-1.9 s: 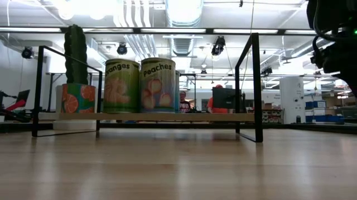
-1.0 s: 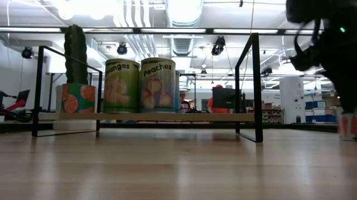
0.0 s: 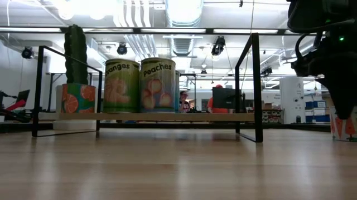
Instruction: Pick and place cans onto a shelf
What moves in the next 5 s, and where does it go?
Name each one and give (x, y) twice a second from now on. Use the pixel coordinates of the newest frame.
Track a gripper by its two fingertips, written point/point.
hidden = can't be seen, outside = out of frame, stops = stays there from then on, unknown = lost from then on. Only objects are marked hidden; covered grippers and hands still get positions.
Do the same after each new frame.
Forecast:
sliced carrots can: (348, 123) (323, 90) (283, 47) (218, 7) (156, 23) (119, 43) (117, 33) hidden hidden (196, 57) (198, 102)
robot's right gripper: (350, 116)/outside (342, 106)/(351, 105) (270, 34)/(281, 41) outside/(224, 9) (153, 15)/(164, 24) (119, 37)/(129, 41) (111, 32)/(118, 32) outside outside (216, 60)/(196, 69) (217, 78)/(196, 83)

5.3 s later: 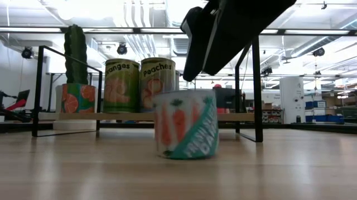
sliced carrots can: (186, 124) (188, 125) (190, 126) (191, 126) (191, 126) (191, 126) (191, 126) (185, 117) (152, 70) (123, 28) (110, 8)
robot's left gripper: outside outside outside outside (165, 64)/(163, 54) (202, 74)/(205, 59) (203, 94)/(204, 85) (201, 112)/(201, 106) (199, 107)/(199, 98) (136, 35)/(115, 21) (119, 9)/outside
robot's right gripper: (211, 75)/(192, 82) outside/(209, 10) outside outside outside outside outside stops

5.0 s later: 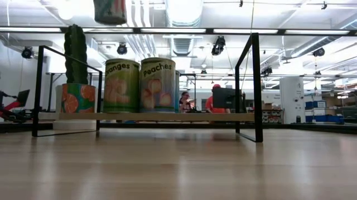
sliced carrots can: (110, 8) (104, 52) (105, 77) (107, 82) (107, 83) (110, 102) (111, 102) (111, 102) (111, 102) (110, 102) (108, 102)
robot's left gripper: (119, 9)/outside (112, 53)/(106, 50) (112, 75)/(106, 75) (114, 79)/(108, 79) (114, 79)/(109, 79) (115, 79)/(109, 79) (120, 68)/(116, 68) (118, 74)/(118, 74) (111, 92)/(111, 92) (105, 98)/(105, 98) (100, 98)/(100, 98)

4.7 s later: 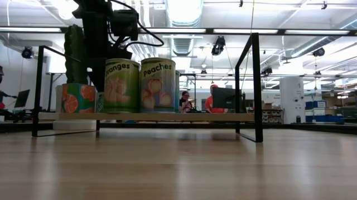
robot's left gripper: (103, 98)/(103, 98) (98, 96)/(98, 96) (96, 94)/(96, 94) (95, 93)/(95, 93) (93, 82)/(93, 82) (87, 75)/(87, 75) (86, 80)/(86, 80) (86, 83)/(86, 83) (83, 88)/(83, 88) (73, 88)/(73, 88) (76, 85)/(76, 85)

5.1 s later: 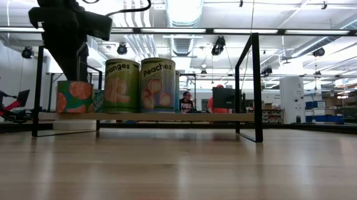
robot's left gripper: (75, 85)/(75, 85) (77, 70)/(77, 70) (56, 65)/(56, 65) (65, 85)/(65, 85) (86, 29)/(86, 29) outside (48, 81)/(48, 81) (62, 82)/(62, 82) (68, 80)/(68, 80) (83, 54)/(83, 54) (89, 47)/(89, 47)

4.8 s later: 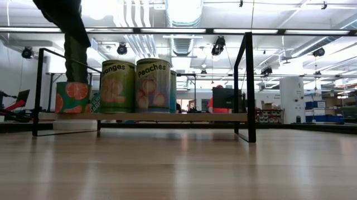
robot's left gripper: (89, 47)/(89, 47) (90, 47)/(90, 47) (92, 46)/(92, 46) (94, 45)/(94, 45) (96, 44)/(96, 44) (98, 43)/(98, 43) (100, 45)/(100, 45) (87, 57)/(87, 57) (75, 64)/(75, 64) (64, 73)/(64, 73) (47, 76)/(47, 76)

